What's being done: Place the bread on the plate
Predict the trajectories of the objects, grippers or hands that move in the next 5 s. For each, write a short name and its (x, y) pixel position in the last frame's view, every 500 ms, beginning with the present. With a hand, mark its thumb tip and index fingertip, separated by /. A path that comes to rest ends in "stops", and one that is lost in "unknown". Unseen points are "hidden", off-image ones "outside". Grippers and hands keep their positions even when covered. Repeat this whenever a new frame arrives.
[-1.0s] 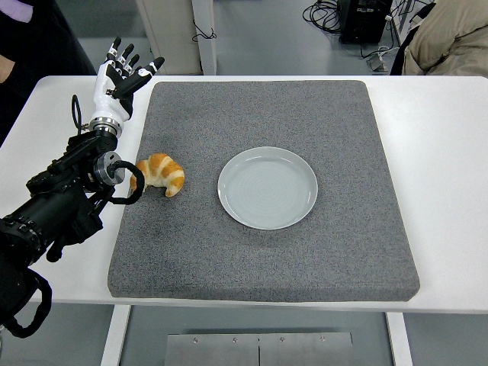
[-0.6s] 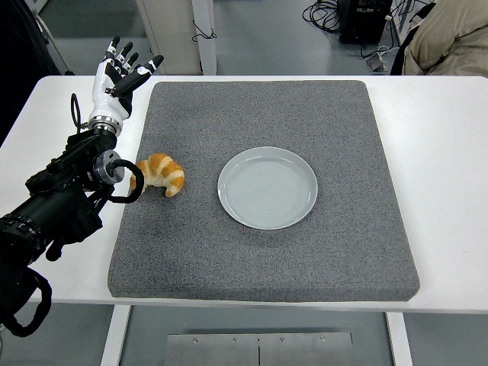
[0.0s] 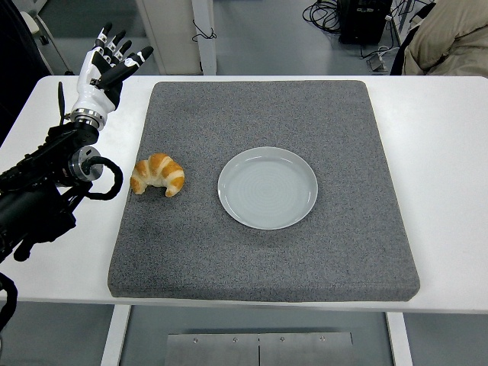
croissant: (158, 174) (158, 174) (158, 174) (158, 174) (158, 174) (158, 174) (158, 174) (158, 174) (158, 173) (157, 144) (159, 106)
white and black robot hand: (152, 49)/(110, 24) (145, 62)/(111, 15) (134, 78)/(115, 7) (131, 119)/(136, 43) (137, 152)/(158, 80) (147, 171)/(176, 105) (150, 184)/(181, 123) (158, 188)/(188, 132) (164, 189)/(189, 155) (165, 158)/(185, 134) (168, 120)/(186, 96)

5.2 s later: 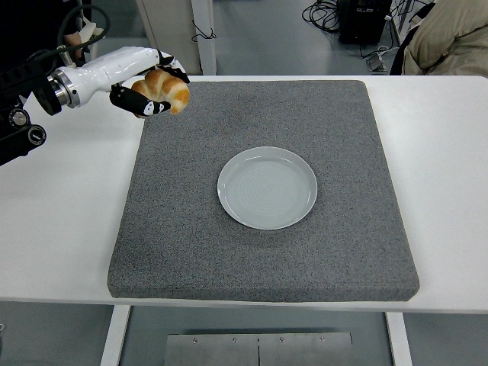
croissant: (161, 91) (184, 72) (240, 82) (279, 115) (279, 150) (269, 172) (266, 184) (265, 188) stops
white and black robot hand: (170, 106)/(188, 81) (193, 88)/(214, 62) (248, 98)/(272, 74) (287, 132)/(314, 110) (286, 165)/(313, 144) (276, 184)/(302, 165) (273, 196)/(297, 177) (271, 202)/(302, 175) (267, 199)/(299, 148) (256, 159)/(271, 89) (230, 91)/(210, 24)

